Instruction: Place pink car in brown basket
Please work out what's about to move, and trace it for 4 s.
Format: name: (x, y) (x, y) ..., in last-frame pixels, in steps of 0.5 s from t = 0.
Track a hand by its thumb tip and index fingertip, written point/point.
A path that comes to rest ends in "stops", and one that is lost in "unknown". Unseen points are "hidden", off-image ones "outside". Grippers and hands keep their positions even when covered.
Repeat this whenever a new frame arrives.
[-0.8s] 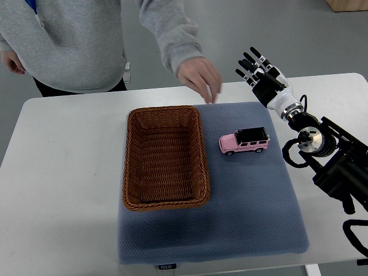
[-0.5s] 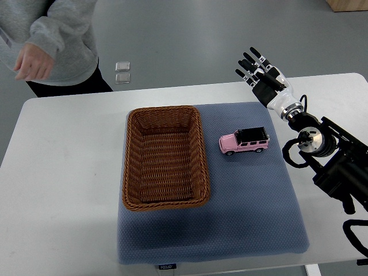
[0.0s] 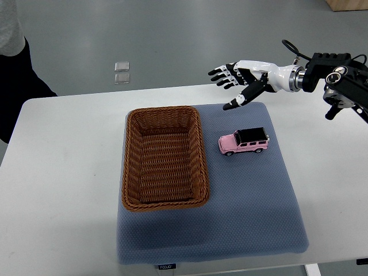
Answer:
pink toy car: (244, 141) (244, 141) (244, 141) (219, 122) (191, 111) (163, 136) (160, 148) (162, 151) (162, 151)
robot hand: (224, 108)/(209, 74) (239, 129)/(222, 102) (254, 151)/(235, 131) (229, 129)/(211, 109) (202, 118)/(185, 97) (172, 142)/(156, 121) (168, 153)/(151, 131) (174, 107)/(161, 72) (247, 73)/(242, 45)

